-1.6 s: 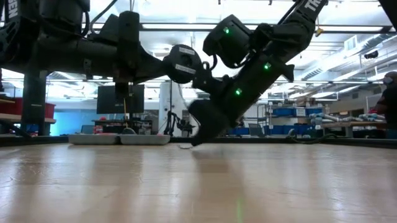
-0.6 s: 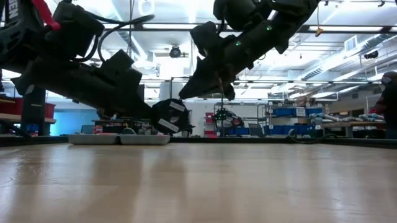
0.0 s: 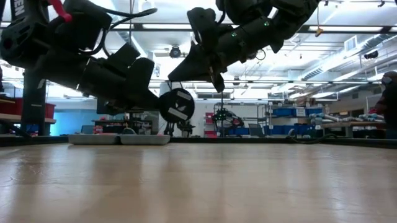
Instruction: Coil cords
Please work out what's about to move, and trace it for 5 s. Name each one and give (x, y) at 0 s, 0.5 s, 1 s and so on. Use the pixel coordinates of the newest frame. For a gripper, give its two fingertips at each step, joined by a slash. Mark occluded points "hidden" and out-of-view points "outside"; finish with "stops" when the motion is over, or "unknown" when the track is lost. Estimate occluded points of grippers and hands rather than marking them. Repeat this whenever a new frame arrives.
black spool: (177, 106) (182, 99) (186, 92) (189, 93) (188, 100) (183, 115) (180, 122) (180, 125) (187, 122) (195, 119) (197, 124)
thin black cord: (175, 100) (180, 97) (185, 94) (191, 98) (190, 103) (186, 117) (184, 124) (184, 126) (190, 124) (196, 121) (200, 127)
robot's left gripper: (165, 108)/(165, 108) (175, 100)/(175, 100) (178, 93)/(178, 93) (180, 93)/(180, 93) (178, 107)/(178, 107) (172, 120)/(172, 120) (167, 129)/(167, 129) (165, 133)/(165, 133) (179, 125)/(179, 125) (184, 129)/(184, 129) (185, 128)/(186, 125)
robot's right gripper: (170, 78)/(170, 78) (174, 85)/(174, 85) (175, 107)/(176, 108) (202, 128)/(202, 128) (211, 111)/(211, 111) (210, 113)/(211, 113) (204, 107)/(205, 107) (264, 127)/(264, 127) (288, 92)/(288, 92) (281, 113)/(281, 113) (272, 103)/(272, 103)

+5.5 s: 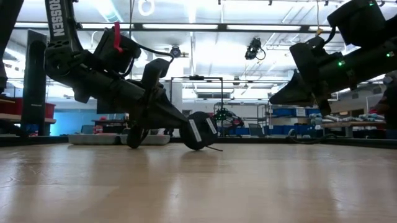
black spool: (198, 131) (199, 132) (193, 132) (193, 132) (193, 132) (193, 132) (164, 141) stops
thin black cord: (203, 136) (203, 136) (199, 136) (199, 136) (199, 136) (199, 136) (165, 142) stops
robot's left gripper: (184, 130)/(186, 125) (183, 131)/(185, 125) (181, 121)/(182, 115) (160, 108)/(160, 107) (150, 109)/(150, 109) (141, 116)/(141, 116) (140, 117)/(140, 117) (139, 118)/(139, 118) (169, 109)/(169, 109) (217, 103)/(217, 103) (167, 119)/(167, 119)
robot's right gripper: (270, 101)/(270, 101) (270, 101)/(270, 101) (270, 101)/(270, 101) (244, 98)/(244, 98) (200, 105)/(200, 105) (189, 119)/(189, 119) (193, 108)/(193, 108) (236, 114)/(236, 114) (255, 106)/(255, 106) (260, 116)/(260, 116) (261, 118)/(261, 119)

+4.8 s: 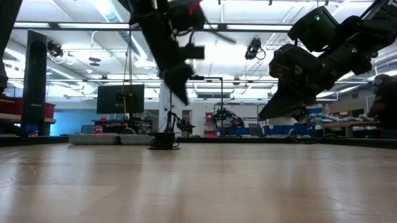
black spool: (163, 141) (169, 141) (179, 141) (202, 142) (207, 142) (213, 142) stops
thin black cord: (165, 142) (169, 142) (179, 143) (202, 143) (207, 143) (213, 143) stops
robot's left gripper: (190, 104)/(190, 104) (146, 115)/(146, 115) (162, 142)/(162, 142) (171, 142)/(171, 142) (191, 128)/(191, 128) (178, 138)/(178, 138) (197, 95)/(197, 95) (206, 85)/(209, 78) (204, 89)/(211, 73) (210, 77)/(221, 58) (209, 76)/(223, 54)
robot's right gripper: (260, 117)/(260, 117) (261, 118)/(261, 119) (258, 117)/(258, 117) (271, 130)/(271, 130) (267, 126)/(267, 126) (267, 126)/(267, 126) (266, 124)/(266, 124) (265, 122)/(265, 123) stops

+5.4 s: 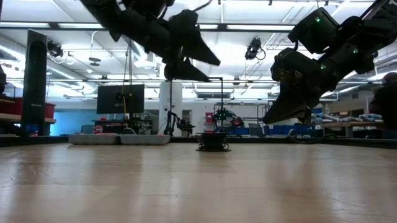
robot's left gripper: (210, 78)/(220, 60) (202, 108)/(208, 109) (210, 126)/(216, 129) (207, 130)/(213, 135) stops
robot's right gripper: (264, 122)/(264, 122) (258, 113)/(258, 114) (258, 113)/(258, 113) (257, 110)/(257, 110) (250, 91)/(250, 91) (235, 117)/(235, 118) (228, 128)/(228, 128) (230, 131)/(230, 131) (229, 131)/(229, 130) (226, 125)/(226, 125) (224, 138)/(224, 137)

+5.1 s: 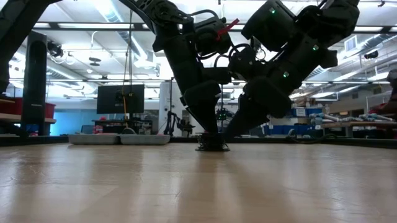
thin black cord: (213, 143) (213, 143) (222, 136) (264, 114) (262, 124) (260, 133) (257, 142) (252, 145) (252, 146) (252, 147) (273, 145)
robot's right gripper: (224, 137)/(224, 136) (224, 137)/(225, 137) (250, 123)/(250, 123) (331, 86)/(331, 86) outside (321, 65)/(321, 65) (253, 123)/(254, 123) (227, 130)/(228, 128) (226, 147)/(227, 145) (229, 145)/(230, 143) (257, 146)/(257, 146)

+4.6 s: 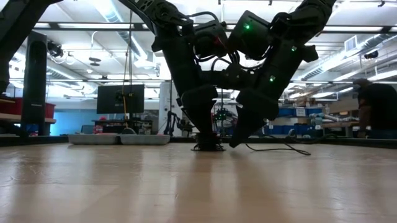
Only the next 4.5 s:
black spool: (208, 142) (213, 139) (219, 136) (207, 142) (206, 142) (206, 142) (207, 142) (209, 142) (208, 140) (207, 137)
thin black cord: (252, 147) (279, 145) (300, 101) (301, 104) (292, 123) (283, 141) (283, 149) (289, 150) (293, 143) (296, 135)
robot's left gripper: (203, 132)/(210, 138) (204, 131)/(212, 136) (205, 131)/(212, 136) (201, 132)/(207, 139) (202, 132)/(209, 138) (200, 133)/(207, 139) (200, 133)/(207, 139) (202, 132)/(210, 138) (198, 133)/(206, 139) (193, 133)/(200, 140)
robot's right gripper: (232, 146)/(232, 145) (271, 136)/(271, 136) outside (364, 25)/(364, 25) (279, 70)/(280, 69) (236, 120)/(240, 119) (223, 147)/(228, 147) (256, 147)/(256, 147) (336, 111)/(336, 111) outside

